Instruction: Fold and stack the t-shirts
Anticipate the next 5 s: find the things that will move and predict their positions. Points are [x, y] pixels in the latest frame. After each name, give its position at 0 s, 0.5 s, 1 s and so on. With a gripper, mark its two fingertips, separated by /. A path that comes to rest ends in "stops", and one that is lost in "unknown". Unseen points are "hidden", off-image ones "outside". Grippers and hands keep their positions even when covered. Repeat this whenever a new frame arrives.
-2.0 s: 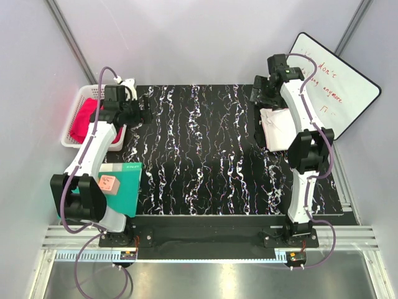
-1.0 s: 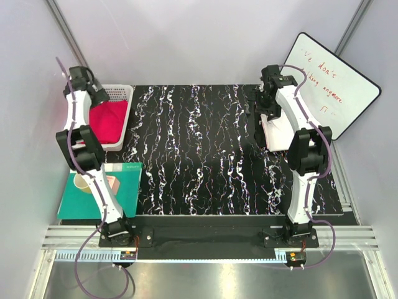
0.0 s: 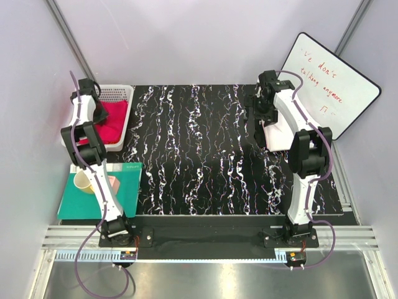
red t-shirt: [101, 122] [112, 113] [162, 87] [232, 115] [207, 159] [206, 161] [206, 161] [206, 162] [205, 160] [198, 142] [195, 142]
robot's left gripper: [104, 124]/[104, 124] [113, 87]/[113, 87] [141, 52]/[141, 52] [212, 83]/[212, 83] [169, 157]/[175, 152] [165, 138]/[182, 131] [185, 149]/[201, 151] [196, 153]/[196, 153] [186, 148]/[186, 148] [154, 129]/[154, 129] [141, 130]/[141, 130]
robot's right gripper: [244, 124]/[263, 126] [244, 123]/[263, 125] [249, 117]/[268, 119] [275, 90]/[295, 96] [261, 104]/[280, 109] [239, 140]/[245, 141] [219, 155]/[225, 156] [216, 158]/[219, 159] [218, 148]/[218, 148] [223, 111]/[223, 111] [236, 120]/[236, 120]

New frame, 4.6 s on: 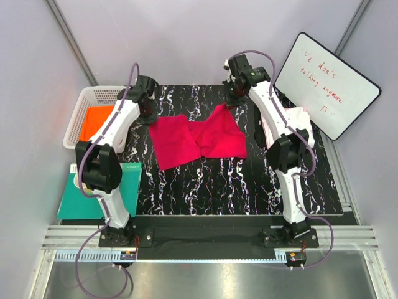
red t-shirt: [197, 137] [194, 143] [192, 149] [192, 149] [192, 149] [192, 149] [191, 150] [190, 150] [190, 150] [191, 150] [194, 148]
robot's left gripper: [149, 125]/[149, 125] [139, 137]/[139, 137] [122, 138]/[142, 134] [174, 133]/[192, 135] [181, 149]/[181, 149] [148, 144]/[148, 144] [133, 171]/[133, 171] [130, 174]/[130, 174] [131, 176]/[131, 176] [132, 174]/[132, 174] [136, 155]/[136, 155]
robot's right gripper: [228, 108]/[228, 108] [237, 129]/[237, 129] [242, 160]/[242, 160] [240, 162]/[240, 162] [239, 161]/[239, 161] [235, 167]/[238, 167] [214, 132]/[230, 132] [216, 135]/[228, 135] [220, 131]/[228, 132] [222, 134]/[222, 134] [230, 106]/[230, 106]

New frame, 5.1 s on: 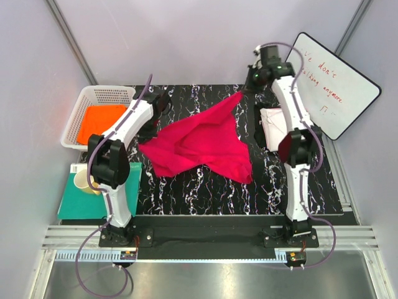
red t-shirt: [203, 142] [215, 140] [217, 140] [218, 140] [220, 141] [220, 141] [206, 134] [206, 123] [206, 124] [201, 133] [198, 142]
robot's left gripper: [140, 144]/[140, 144] [140, 148]/[140, 148] [129, 114]/[130, 114] [135, 129]/[155, 131] [160, 135]/[178, 138] [169, 144]/[169, 144] [144, 111]/[144, 111] [132, 93]/[132, 93] [123, 82]/[123, 82] [103, 85]/[103, 85] [139, 75]/[139, 75]
robot's right gripper: [242, 93]/[242, 93] [267, 96]/[267, 96] [265, 108]/[265, 108] [270, 82]/[270, 82] [265, 92]/[265, 92] [265, 92]/[265, 92] [267, 83]/[267, 83] [271, 66]/[271, 66] [286, 60]/[286, 60] [319, 86]/[319, 86] [281, 52]/[281, 52]

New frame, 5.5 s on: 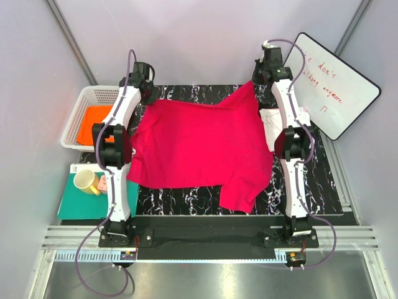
robot's left gripper: [150, 103]/[150, 103] [152, 97]/[152, 97] [136, 104]/[155, 100] [140, 116]/[158, 113] [142, 116]/[160, 113] [143, 116]/[161, 113] [145, 116]/[163, 114] [145, 116]/[163, 114] [145, 119]/[163, 117] stops
robot's right gripper: [253, 80]/[253, 80] [239, 86]/[255, 90] [233, 92]/[247, 98] [230, 101]/[237, 107] [229, 101]/[234, 105] [229, 101]/[232, 105] [228, 100]/[232, 104] [228, 100]/[231, 103] [226, 102]/[229, 106] [226, 106]/[226, 106] [231, 93]/[231, 93]

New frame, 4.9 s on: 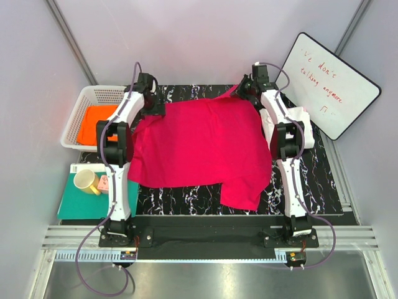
red t-shirt: [203, 146] [203, 146] [203, 146] [202, 145] [201, 145] [202, 150] [203, 155] stops
robot's left gripper: [145, 119]/[163, 117] [148, 118]/[164, 116] [154, 118]/[154, 118] [147, 103]/[147, 103] [138, 103]/[138, 103] [133, 119]/[133, 119] [125, 133]/[145, 132] [131, 120]/[152, 120] [141, 121]/[162, 123] [153, 130]/[171, 133] [152, 137]/[170, 141]
robot's right gripper: [231, 96]/[231, 96] [231, 93]/[231, 93] [231, 95]/[231, 95] [232, 94]/[232, 94] [236, 88]/[236, 88] [238, 122]/[238, 122] [234, 134]/[234, 134] [232, 144]/[232, 144] [228, 148]/[243, 154] [237, 123]/[254, 127] [238, 123]/[253, 126]

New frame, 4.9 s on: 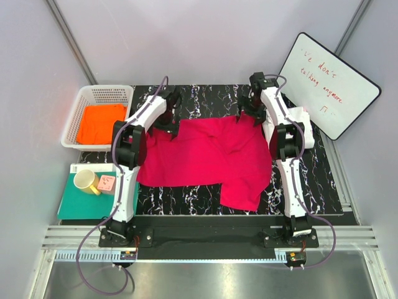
red t-shirt: [203, 156] [203, 156] [206, 152] [207, 151] [207, 150] stops
robot's left gripper: [152, 136]/[170, 139] [150, 138]/[168, 141] [147, 129]/[167, 132] [143, 132]/[163, 135] [142, 133]/[161, 137] [143, 141]/[157, 143] [155, 142]/[155, 142] [152, 147]/[152, 147] [134, 142]/[134, 142] [133, 140]/[133, 140] [155, 131]/[155, 131]
robot's right gripper: [237, 122]/[253, 125] [249, 124]/[249, 124] [257, 123]/[257, 123] [260, 120]/[260, 120] [263, 115]/[263, 115] stops

